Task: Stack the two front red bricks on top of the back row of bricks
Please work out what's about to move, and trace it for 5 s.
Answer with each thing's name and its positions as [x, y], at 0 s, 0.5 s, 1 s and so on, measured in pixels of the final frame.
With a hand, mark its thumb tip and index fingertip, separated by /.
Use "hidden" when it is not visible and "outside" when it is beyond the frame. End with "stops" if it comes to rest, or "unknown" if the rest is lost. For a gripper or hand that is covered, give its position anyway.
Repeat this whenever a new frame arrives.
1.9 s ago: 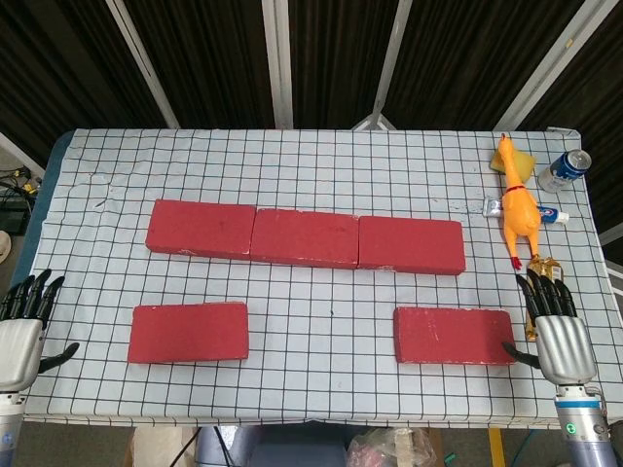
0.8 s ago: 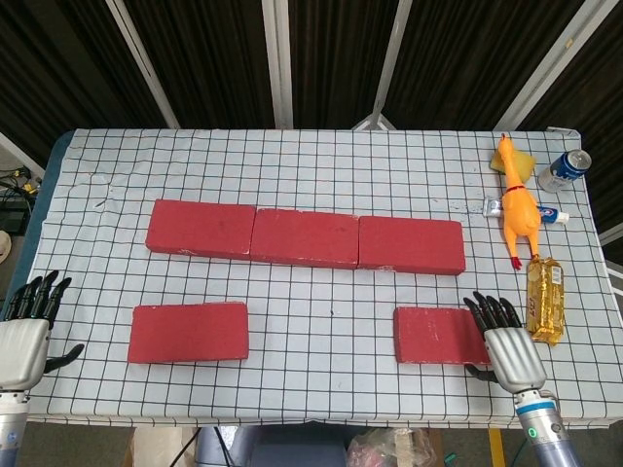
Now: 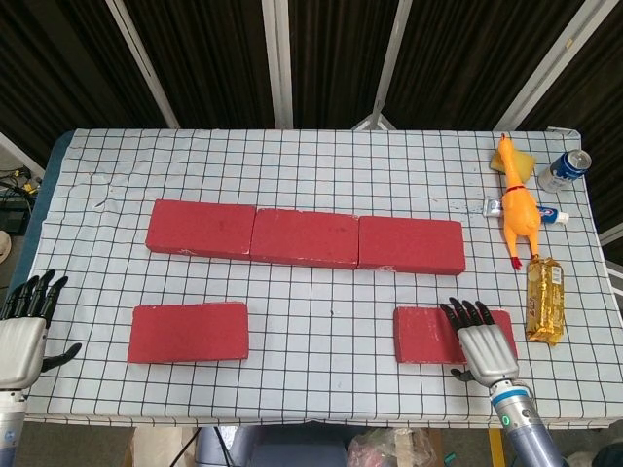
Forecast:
scuffed red brick: [455, 336] [455, 336] [455, 336] [456, 336] [457, 334] [453, 301] [411, 251] [384, 233] [370, 233] [364, 230] [362, 232]
left robot hand: [80, 344]/[66, 277] [79, 343]/[65, 276] [79, 343]/[65, 276] [79, 343]/[65, 276] [81, 343]/[67, 276] [81, 343]/[68, 276] [75, 340]/[59, 274] [68, 337]/[49, 272] [66, 337]/[47, 270] stops
right robot hand: [452, 371]/[441, 306] [450, 370]/[436, 304] [445, 368]/[429, 303] [444, 368]/[427, 303] [444, 365]/[426, 302] [440, 332]/[422, 268] [397, 280]/[383, 217] [372, 259]/[357, 199] [356, 258]/[343, 200] [351, 254]/[339, 197] [349, 257]/[337, 199]

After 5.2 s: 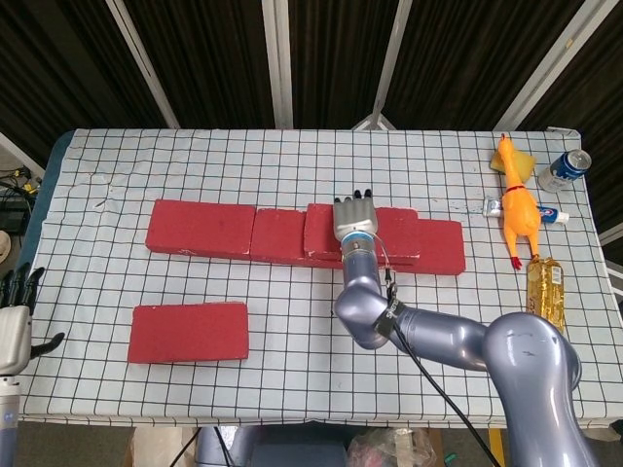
left robot hand: [63, 334]/[43, 269] [62, 333]/[42, 268] [63, 334]/[43, 268] [63, 333]/[43, 268] [67, 336]/[48, 269] [81, 342]/[67, 274] [100, 347]/[93, 277] [129, 352]/[136, 283] [159, 359]/[176, 292] [181, 367]/[202, 302] [181, 365]/[201, 301]
right robot hand: [348, 258]/[336, 199] [344, 260]/[331, 201] [344, 260]/[331, 201] [344, 260]/[331, 198] [365, 263]/[352, 196] [418, 283]/[412, 209] [481, 322]/[487, 248] [498, 351]/[514, 282] [503, 349]/[519, 281] [506, 347]/[523, 279] [507, 347]/[526, 278]

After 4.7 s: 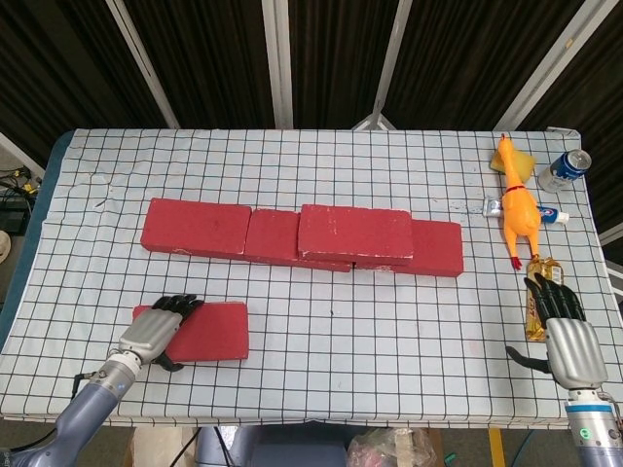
red brick: [189, 333] [189, 333] [188, 331] [196, 302] [198, 241] [210, 218] [221, 214] [227, 219] [233, 224] [237, 224] [240, 225]
left robot hand: [182, 367]/[203, 302] [180, 364]/[199, 301] [181, 361]/[197, 298] [188, 334]/[207, 270] [187, 273]/[206, 208] [201, 246]/[220, 186] [212, 238]/[235, 183] [218, 241]/[241, 188] [224, 244]/[247, 193] [227, 244]/[251, 193] [230, 244]/[254, 194]
right robot hand: [506, 347]/[525, 278] [508, 347]/[528, 278] [507, 347]/[527, 278] [506, 347]/[526, 278] [508, 344]/[527, 276] [516, 338]/[539, 272] [523, 334]/[547, 270] [523, 332]/[548, 268] stops

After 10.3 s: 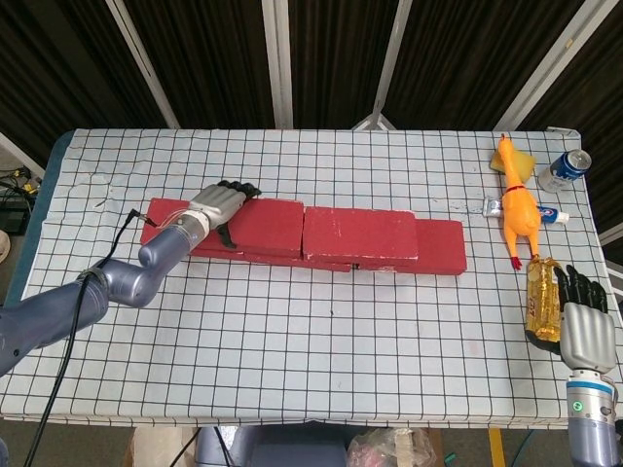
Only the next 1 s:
left robot hand: [235, 246]/[261, 193] [217, 238]/[239, 178] [147, 264]/[157, 196]
right robot hand: [526, 331]/[555, 268] [527, 332]/[556, 269] [517, 334]/[541, 270]

